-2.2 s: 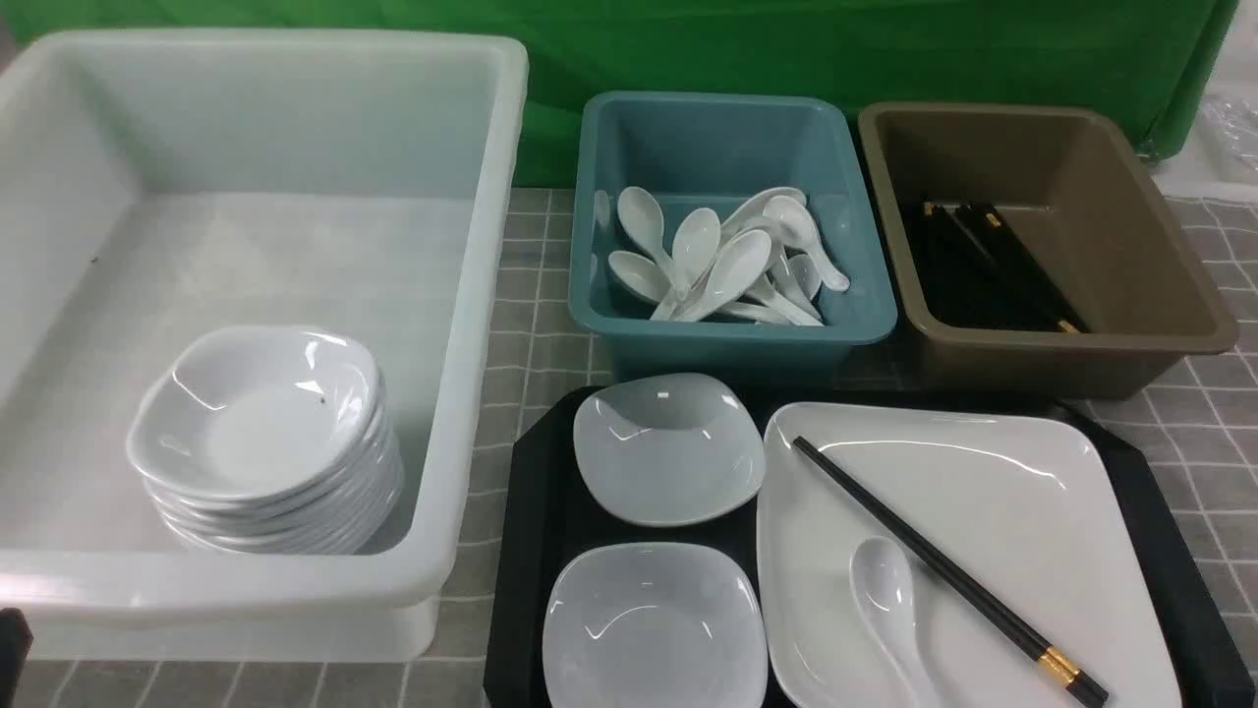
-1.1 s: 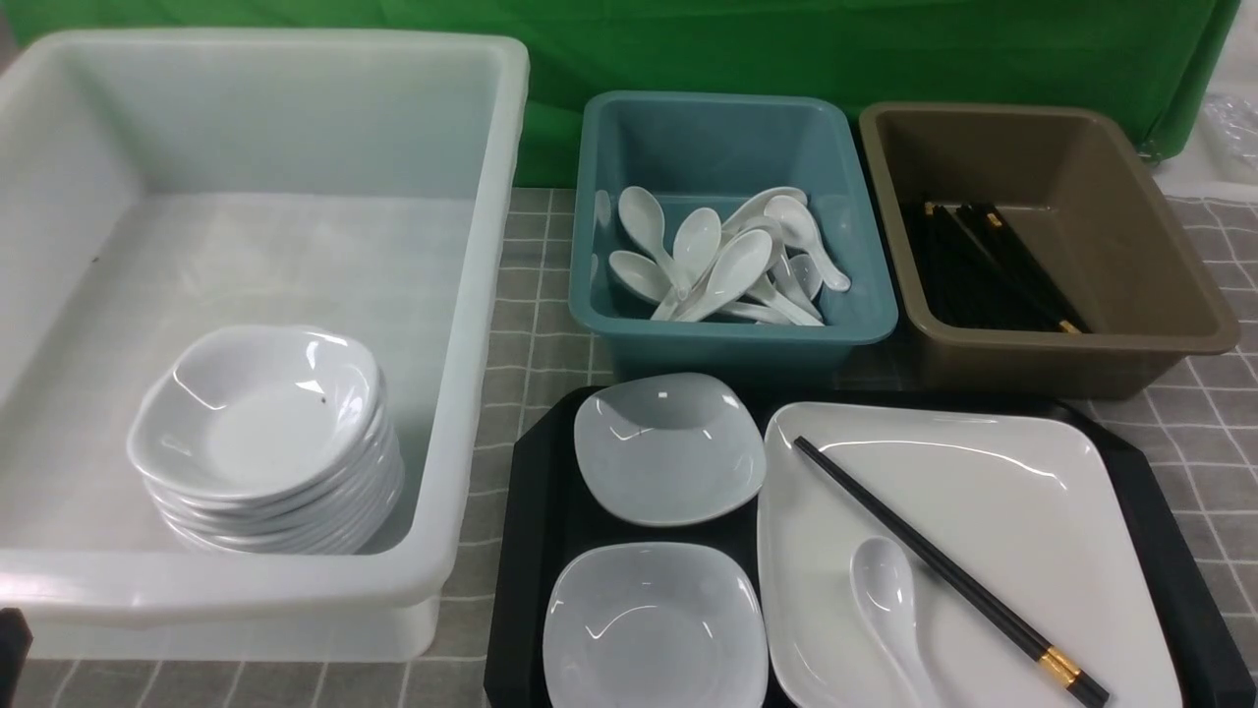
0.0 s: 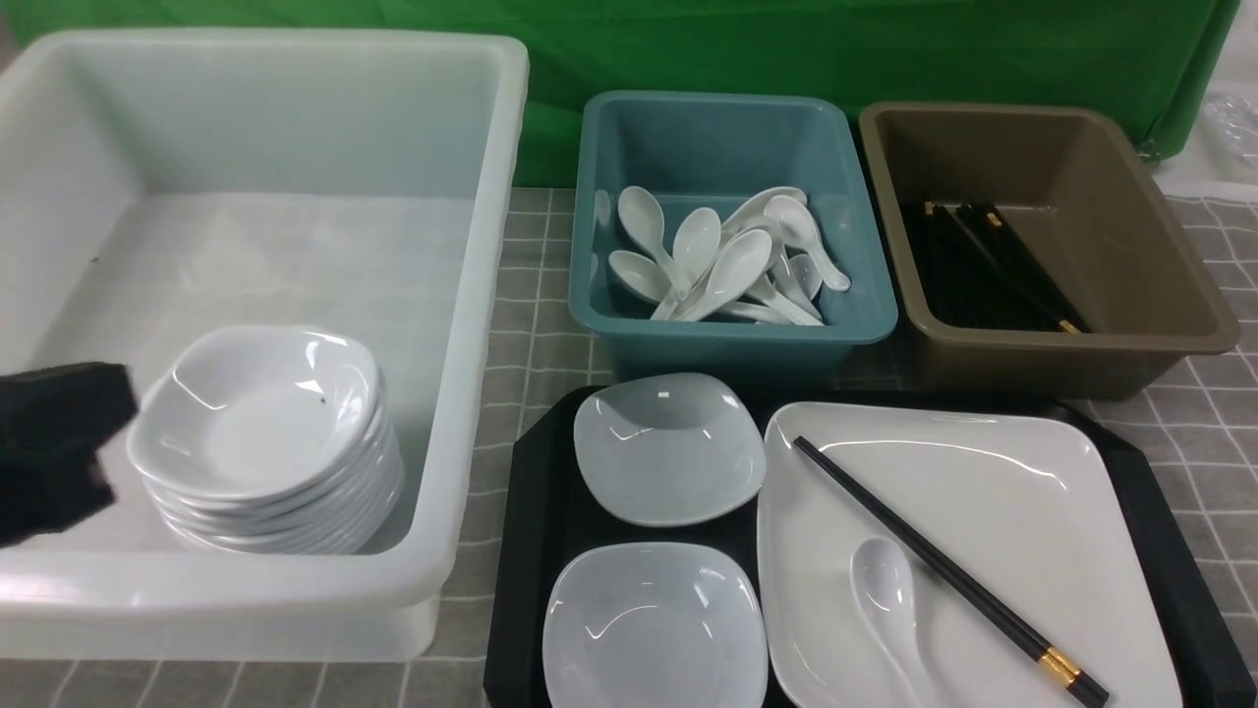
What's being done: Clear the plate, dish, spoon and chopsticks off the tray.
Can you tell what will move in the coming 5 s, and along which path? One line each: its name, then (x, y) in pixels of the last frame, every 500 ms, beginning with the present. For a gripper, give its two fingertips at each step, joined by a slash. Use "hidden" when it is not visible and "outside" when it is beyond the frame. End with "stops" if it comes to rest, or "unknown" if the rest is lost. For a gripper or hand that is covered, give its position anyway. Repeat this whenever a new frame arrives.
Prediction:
black chopsticks with gold bands: (949, 570) (949, 570) (949, 570) (949, 570) (952, 569) (971, 567) (1021, 500) (1048, 184) (1002, 201) (993, 267) (993, 267)
robot's left gripper: (107, 388)/(110, 388) (341, 457)/(343, 458) (366, 482)/(368, 484) (404, 564)/(406, 567) (382, 540)/(384, 543) (381, 539)/(383, 542) (372, 483)/(374, 486) (345, 308)/(347, 311) (363, 355)/(366, 358) (369, 406)/(371, 409) (370, 407)/(372, 410)
robot's right gripper: outside outside (1170, 607)/(1211, 589) (1015, 617)/(1066, 577) (959, 620)/(1010, 580) (981, 608)/(995, 596) (1059, 615)/(1074, 598) (1052, 211)/(1073, 208) (996, 205)/(1061, 207) (959, 540)/(1008, 527) outside/(952, 686)

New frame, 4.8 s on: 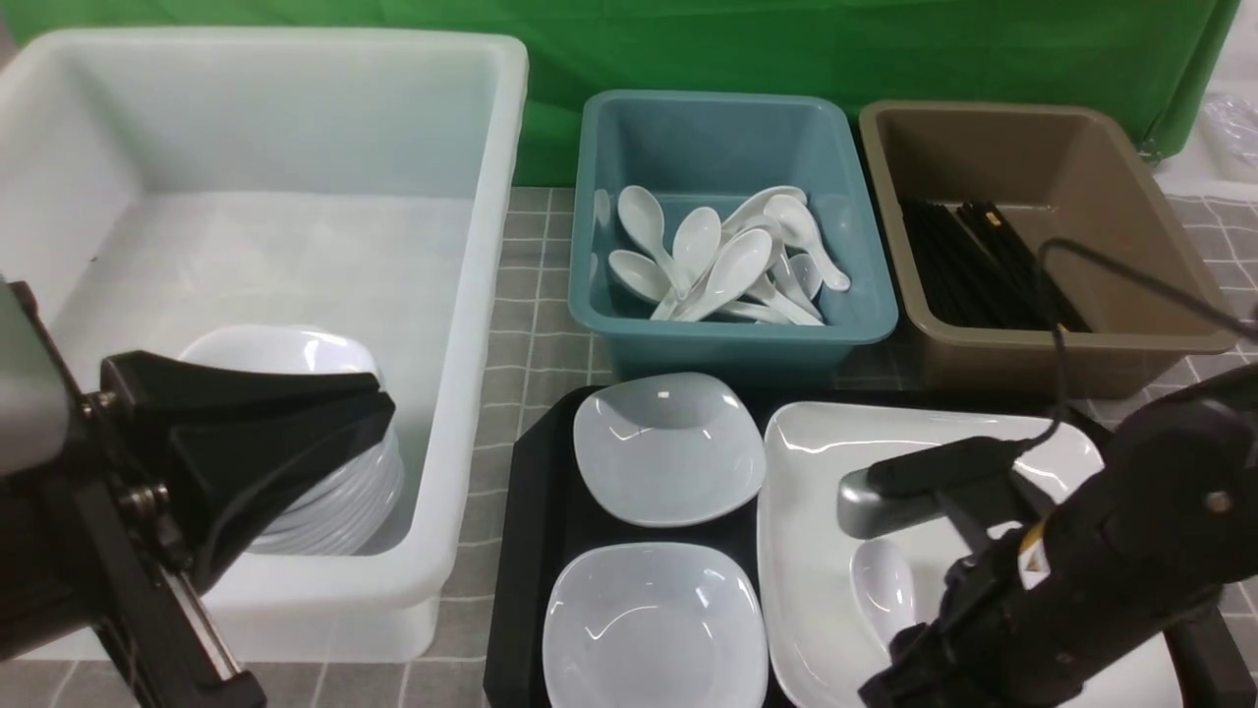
white soup spoon: (894, 621) (896, 618) (882, 551) (769, 289) (725, 277) (719, 287) stops
large white square plate: (961, 566) (961, 566) (961, 566) (961, 566) (961, 566) (961, 566) (961, 566) (972, 566) (1011, 546) (857, 328) (640, 140)
robot's left gripper: (370, 407)/(372, 410) (372, 415)/(374, 418) (373, 425)/(376, 429) (369, 415)/(372, 418) (371, 426)/(373, 429) (374, 433)/(376, 436) (381, 431)/(383, 434) (383, 431)/(385, 434) (386, 429)/(389, 432) (146, 357)/(149, 359) outside
robot's right gripper: outside/(953, 700) (898, 690)/(942, 669) (875, 537)/(901, 523) (760, 160)/(805, 153) (856, 306)/(895, 289) outside/(905, 689) outside/(853, 662) outside/(836, 673) (937, 613)/(949, 600) (880, 317)/(891, 303) (556, 46)/(567, 31)

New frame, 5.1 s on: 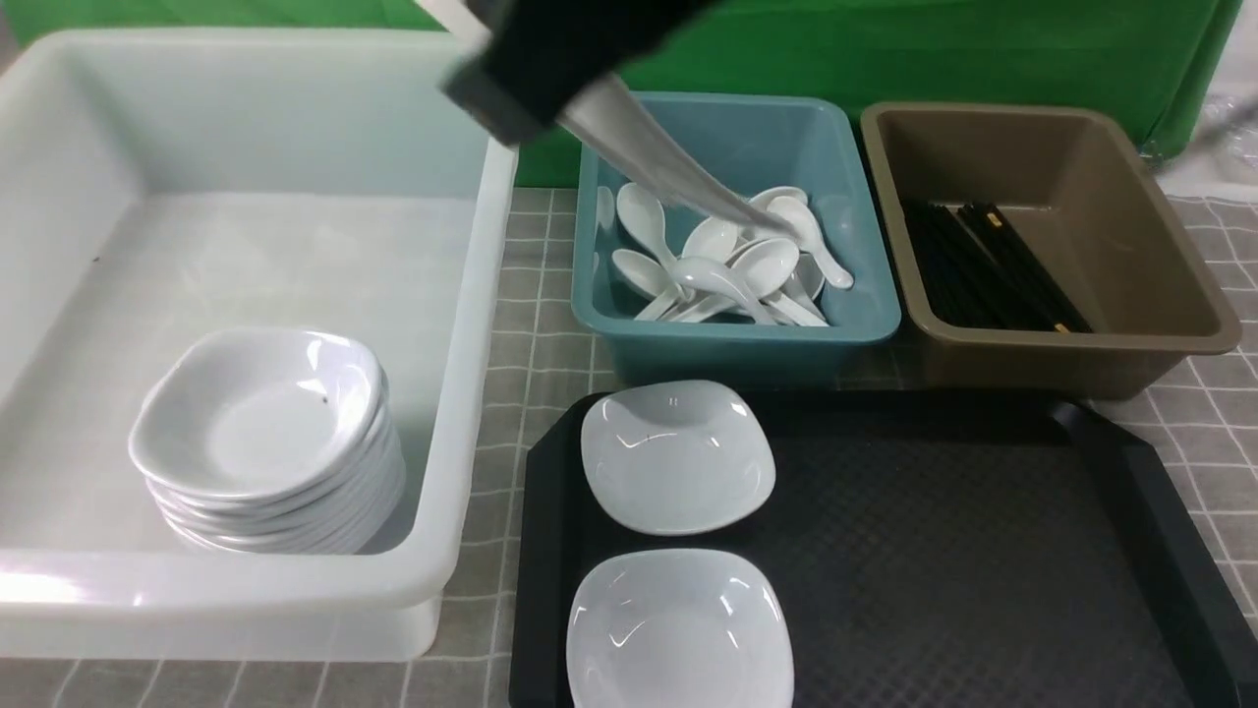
large white square plate: (596, 106) (345, 75) (261, 94) (257, 151) (255, 189) (242, 210) (239, 230) (260, 240) (300, 265) stops
robot's left gripper: outside outside outside outside outside outside outside outside outside (87, 465)/(90, 467) (146, 504)/(149, 506)
robot's right gripper: (489, 1)/outside (235, 40)/(241, 23) (232, 107)/(236, 94) (245, 206)/(249, 195) (283, 255)/(286, 245) (282, 254)/(289, 229) (320, 256)/(340, 216) (342, 258)/(374, 207) (414, 201)/(440, 167) (537, 21)/(555, 10) (947, 303)/(958, 293)

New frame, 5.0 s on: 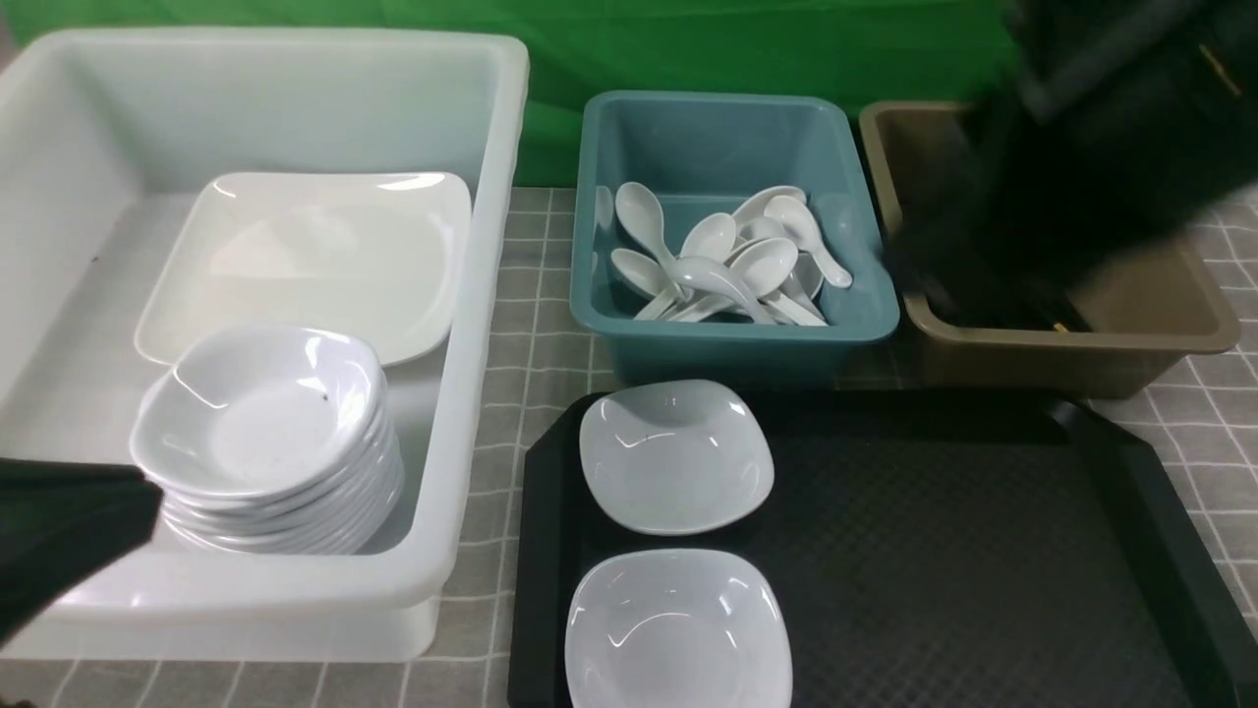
small white dish: (678, 637) (678, 637) (685, 633) (705, 621) (726, 609) (371, 407) (244, 357) (251, 387) (254, 401) hidden hidden
robot's left gripper: (132, 500)/(135, 502) (530, 576)/(530, 576) (791, 692)/outside (739, 689)/outside (803, 691)/(810, 699) (356, 367)/(360, 373) (241, 436)/(245, 442) (270, 416)/(310, 478) (599, 367)/(604, 373) (774, 457)/(824, 507) (739, 481)/(766, 508)
robot's right gripper: (912, 265)/(923, 256) outside outside outside outside outside outside outside outside outside outside

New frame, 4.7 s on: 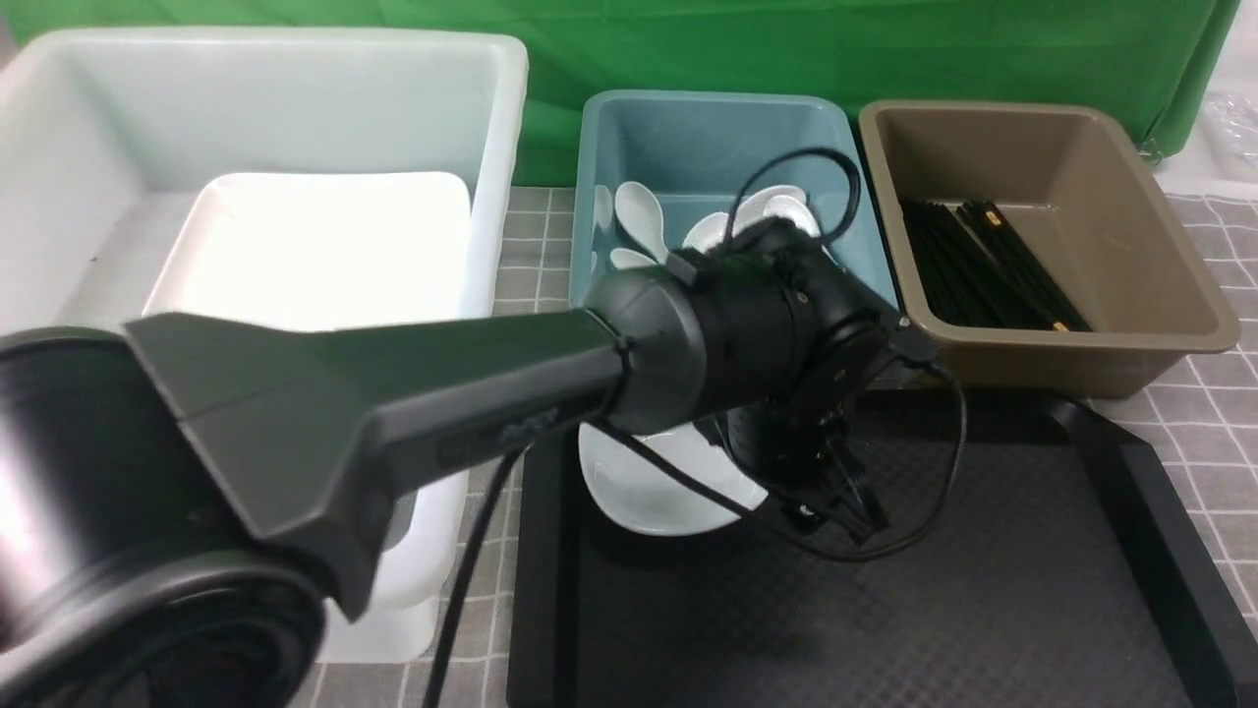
small white dish: (676, 456) (686, 451) (521, 395) (240, 305) (250, 380) (254, 393) stops
robot's left gripper: (756, 457)/(804, 506) (739, 483)/(757, 500) (833, 409)/(836, 415) (253, 349)/(256, 355) (243, 400)/(250, 418) (256, 401)/(288, 472) (163, 361)/(166, 364) (136, 406)/(138, 407) (119, 410)/(122, 412) stops

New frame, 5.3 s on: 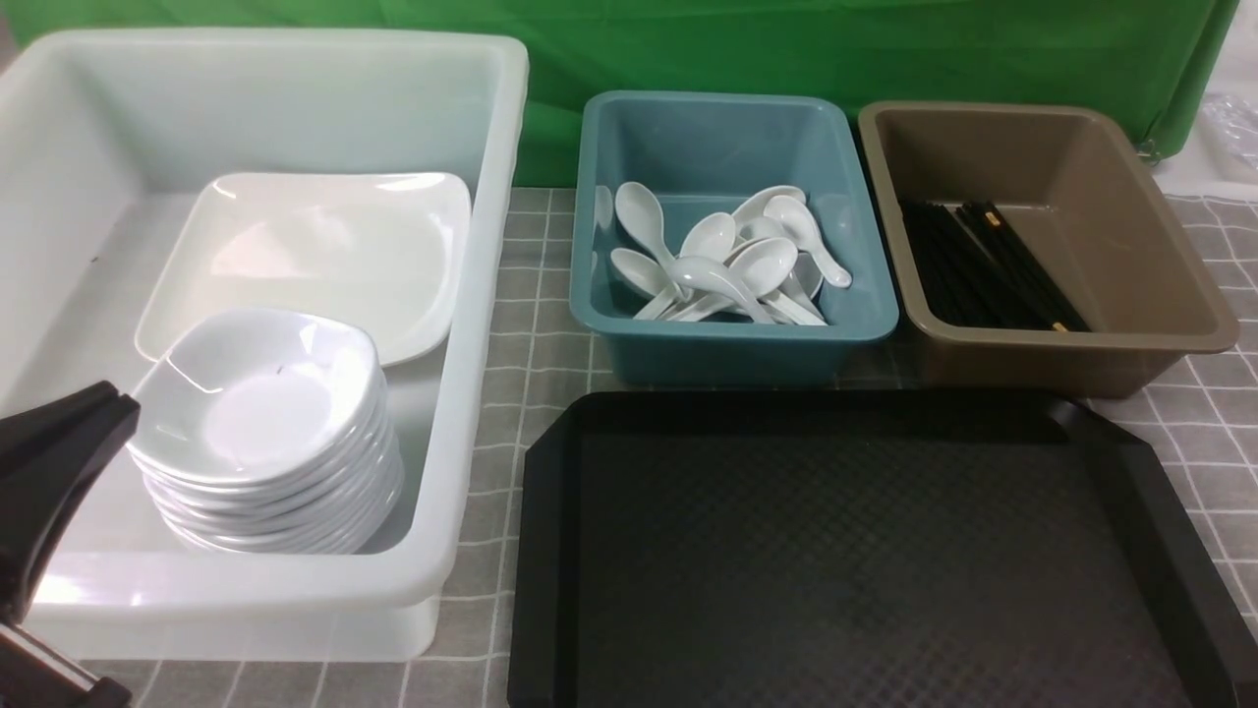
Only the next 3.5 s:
robot's left gripper: (119, 411)/(122, 413) (120, 413)/(123, 415) (120, 413)/(123, 415) (117, 410)/(120, 412) outside outside stops

